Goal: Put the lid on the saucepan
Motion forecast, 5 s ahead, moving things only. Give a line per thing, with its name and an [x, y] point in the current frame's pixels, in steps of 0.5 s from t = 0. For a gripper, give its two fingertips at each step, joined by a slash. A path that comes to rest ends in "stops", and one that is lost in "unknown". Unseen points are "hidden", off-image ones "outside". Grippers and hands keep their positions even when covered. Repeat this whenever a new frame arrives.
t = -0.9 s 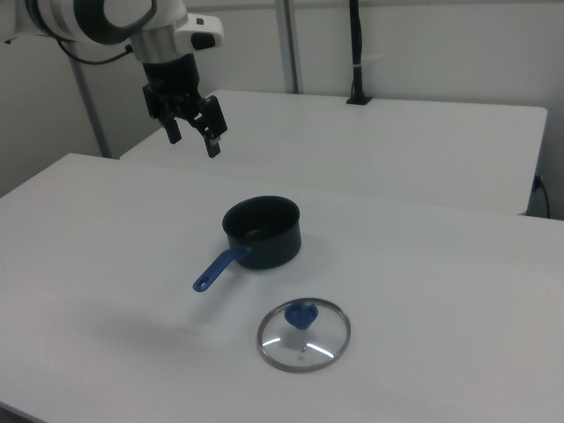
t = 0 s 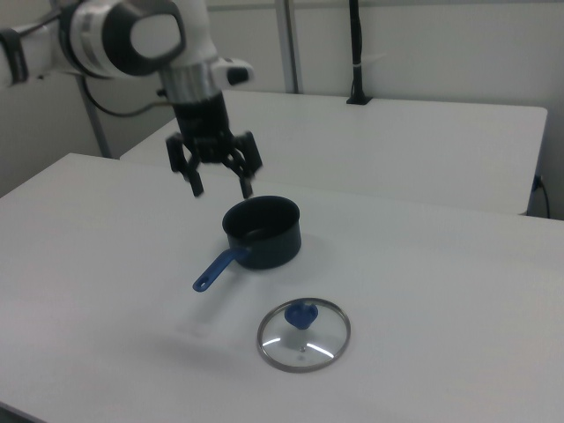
glass lid with blue knob: [304, 333] [304, 333] [307, 331] [311, 327] [312, 327] [307, 309] [299, 278] [288, 251] [272, 228] [260, 210] [258, 211]
gripper: [248, 196]/[203, 195] [321, 290]/[276, 284] [332, 329]/[293, 319] [331, 325]/[297, 316] [334, 298]/[298, 287] [329, 309]/[293, 299] [316, 312]/[291, 305] [310, 212]/[285, 207] [276, 193]/[257, 187] [276, 207]/[259, 203] [275, 207]/[259, 202]

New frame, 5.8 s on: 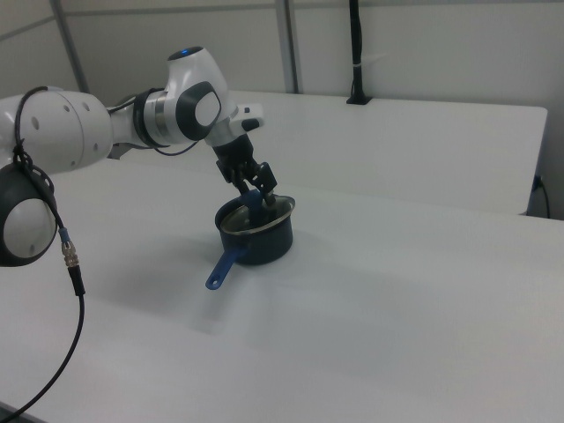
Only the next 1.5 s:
gripper: [272, 204]/[250, 199] [273, 202]/[247, 196] [280, 153]/[255, 143] [212, 165]/[185, 151]

